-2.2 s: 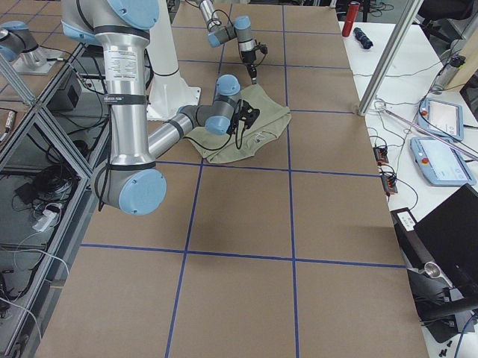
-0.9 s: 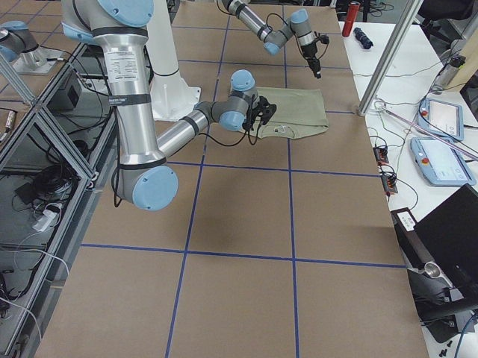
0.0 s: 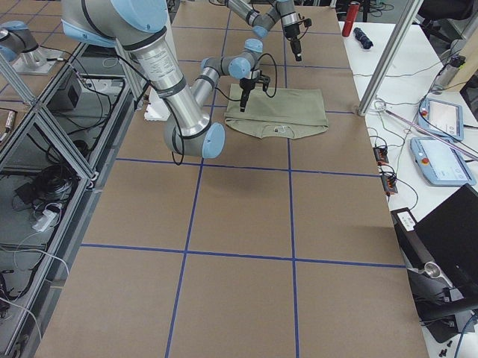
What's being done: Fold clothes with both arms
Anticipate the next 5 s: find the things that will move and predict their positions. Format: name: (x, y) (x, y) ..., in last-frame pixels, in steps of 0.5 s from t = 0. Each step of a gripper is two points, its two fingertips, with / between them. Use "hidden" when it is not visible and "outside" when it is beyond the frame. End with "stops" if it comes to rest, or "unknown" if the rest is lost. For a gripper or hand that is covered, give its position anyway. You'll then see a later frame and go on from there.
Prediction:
robot's left gripper: (298, 62)/(299, 62) (296, 62)/(298, 62) (296, 62)/(297, 62) (296, 62)/(297, 62) (296, 62)/(297, 62) (296, 61)/(297, 62) (294, 60)/(295, 61) (293, 60)/(295, 60) (293, 59)/(295, 60) (293, 58)/(294, 59) (291, 56)/(292, 56)
robot's right gripper: (245, 102)/(242, 112) (236, 109)/(236, 117) (233, 113)/(234, 121) (233, 121)/(234, 128) (234, 131)/(236, 140) (247, 112)/(250, 121) (261, 104)/(263, 113) (270, 112)/(271, 121) (278, 129)/(280, 138) (285, 133)/(287, 142) (279, 120)/(278, 130)

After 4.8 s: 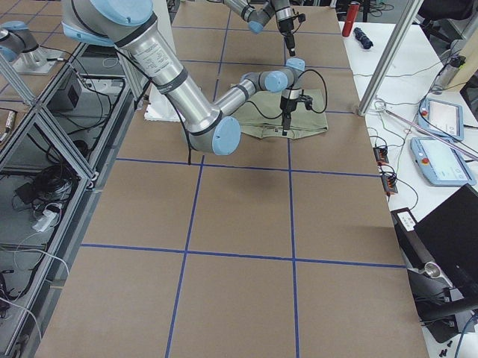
robot's left gripper: (292, 57)/(293, 57) (290, 55)/(291, 55) (287, 54)/(289, 54) (285, 54)/(286, 54) (285, 54)/(286, 54) (285, 53)/(286, 53) (285, 53)/(286, 53) (285, 53)/(286, 53) (285, 53)/(286, 53) (283, 54)/(285, 54) (264, 63)/(266, 62)
robot's right gripper: (283, 126)/(284, 136) (271, 113)/(266, 124) (260, 111)/(251, 123) (254, 107)/(244, 119) (245, 109)/(234, 120) (238, 111)/(227, 122) (237, 115)/(226, 125) (236, 118)/(227, 127) (233, 122)/(230, 124) (232, 117)/(231, 118) (231, 116)/(230, 116)

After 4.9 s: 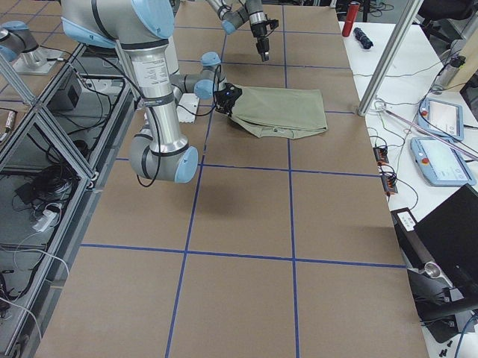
olive green shirt: (278, 111) (277, 110) (277, 110) (277, 110) (277, 110) (277, 110) (275, 110) (270, 109) (266, 109) (269, 110) (271, 111)
robot's left gripper: (265, 62)/(268, 61) (248, 69)/(251, 69) (235, 78)/(238, 79) (230, 86)/(233, 88) (230, 86)/(234, 88) (230, 86)/(234, 88) (232, 87)/(232, 88) (231, 82)/(231, 82) (218, 77)/(218, 77) (221, 68)/(221, 68) (254, 65)/(255, 65)
robot's right gripper: (231, 116)/(230, 116) (230, 112)/(230, 113) (231, 112)/(230, 112) (231, 112)/(230, 112) (231, 111)/(230, 112) (231, 111)/(230, 111) (231, 111)/(230, 111) (230, 110)/(230, 110) (219, 106)/(218, 106) (224, 98)/(223, 99) (254, 97)/(254, 98)

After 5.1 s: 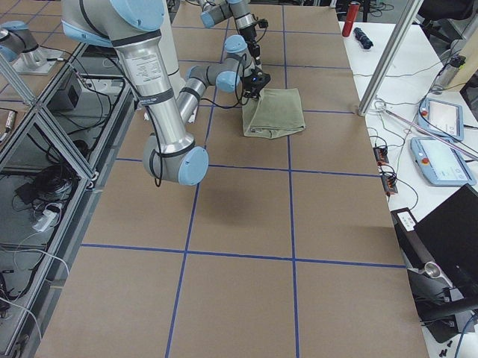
robot's left gripper: (260, 66)/(260, 66) (276, 73)/(276, 73) (288, 80)/(288, 80) (306, 73)/(309, 75) (302, 65)/(304, 67) (294, 35)/(293, 37) (290, 7)/(288, 9) outside outside/(274, 1) stops
robot's right gripper: (259, 99)/(259, 99) (279, 108)/(278, 109) (293, 116)/(291, 117) (322, 127)/(317, 138) (326, 138)/(321, 154) (325, 176)/(326, 197) (314, 209)/(320, 234) (300, 221)/(304, 247) (292, 211)/(295, 237) (284, 209)/(288, 233) (282, 209)/(285, 234)

